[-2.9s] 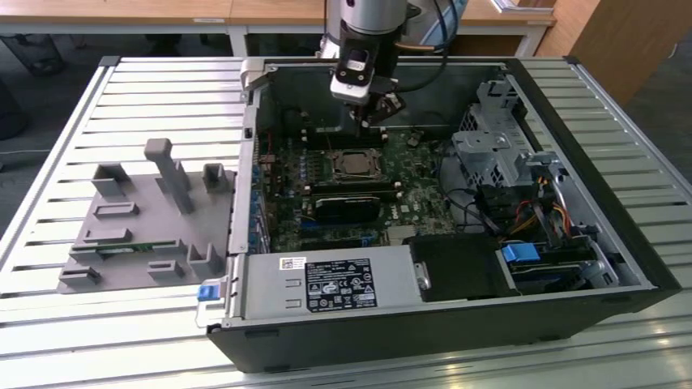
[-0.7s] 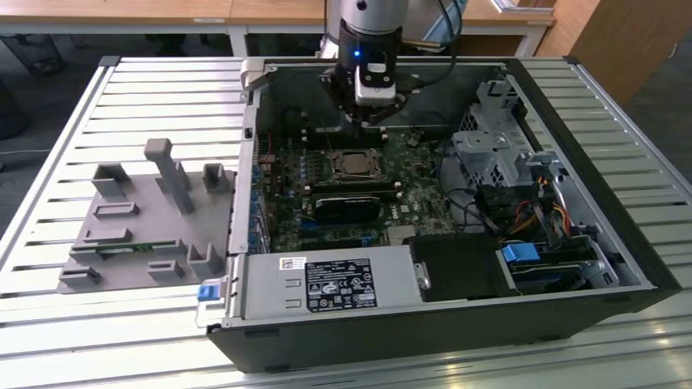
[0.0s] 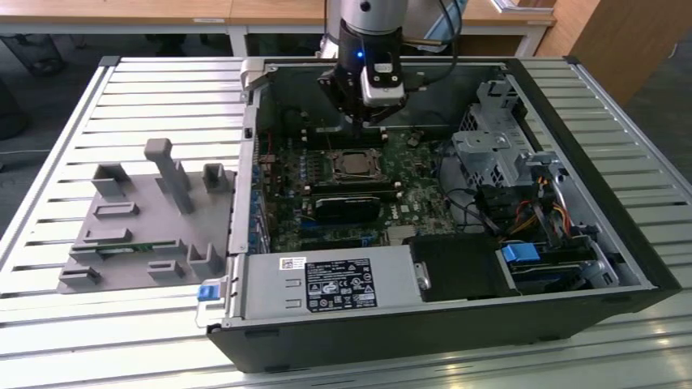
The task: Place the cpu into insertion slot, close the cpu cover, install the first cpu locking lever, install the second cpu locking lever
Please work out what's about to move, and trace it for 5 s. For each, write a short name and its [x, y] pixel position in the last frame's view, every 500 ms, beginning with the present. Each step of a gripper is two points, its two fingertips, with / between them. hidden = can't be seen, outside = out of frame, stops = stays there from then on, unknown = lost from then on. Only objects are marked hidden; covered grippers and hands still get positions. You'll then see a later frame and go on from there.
gripper: [358, 138]/[357, 138] [357, 138]/[357, 138] [355, 138]/[355, 138] [349, 139]/[348, 139] [348, 139]/[348, 139] [348, 140]/[347, 139] [348, 140]/[347, 140] [347, 140]/[347, 140] [343, 141]/[342, 141] [337, 141]/[337, 141] [336, 141]/[336, 141]

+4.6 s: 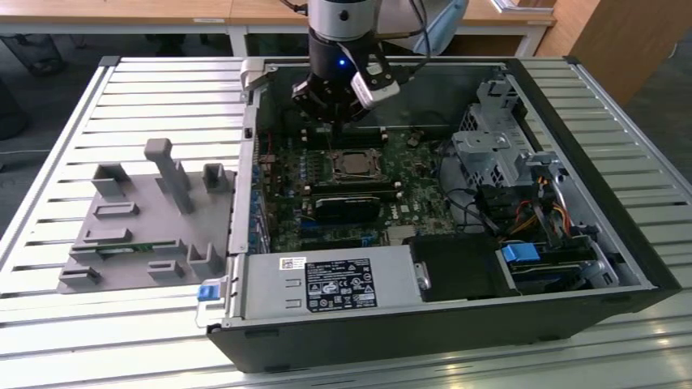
gripper: [337, 141]/[336, 141] [336, 141]/[336, 141] [335, 141]/[335, 141] [335, 141]/[335, 141] [334, 141]/[333, 141] [329, 141]/[329, 141] [325, 140]/[325, 140] [322, 137]/[322, 137] stops

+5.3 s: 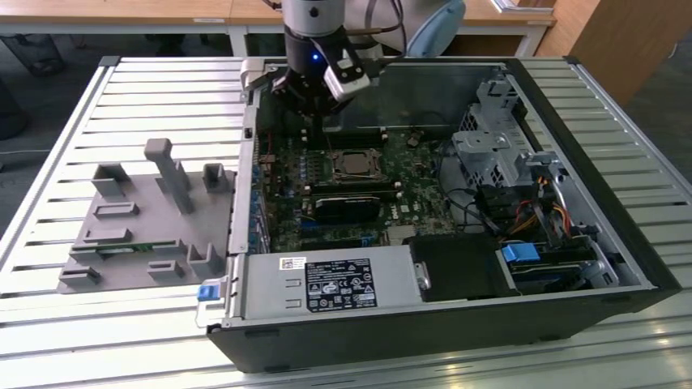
metal CPU locking lever: [329, 139] [329, 139] [329, 139] [329, 139] [332, 138] [336, 139] [339, 140] stops
gripper: [318, 134]/[318, 134] [318, 132]/[318, 132] [318, 132]/[318, 132] [320, 131]/[320, 131] [327, 131]/[327, 131] [336, 131]/[335, 131] [342, 133]/[342, 133] stops

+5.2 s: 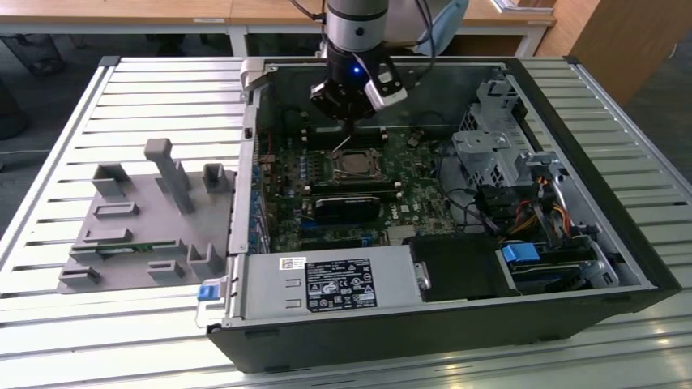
gripper: [349, 135]/[348, 135] [352, 136]/[352, 136] [357, 138]/[357, 138] [359, 139]/[359, 139] [360, 140]/[360, 140] [361, 142]/[361, 142] [362, 144]/[362, 144] stops

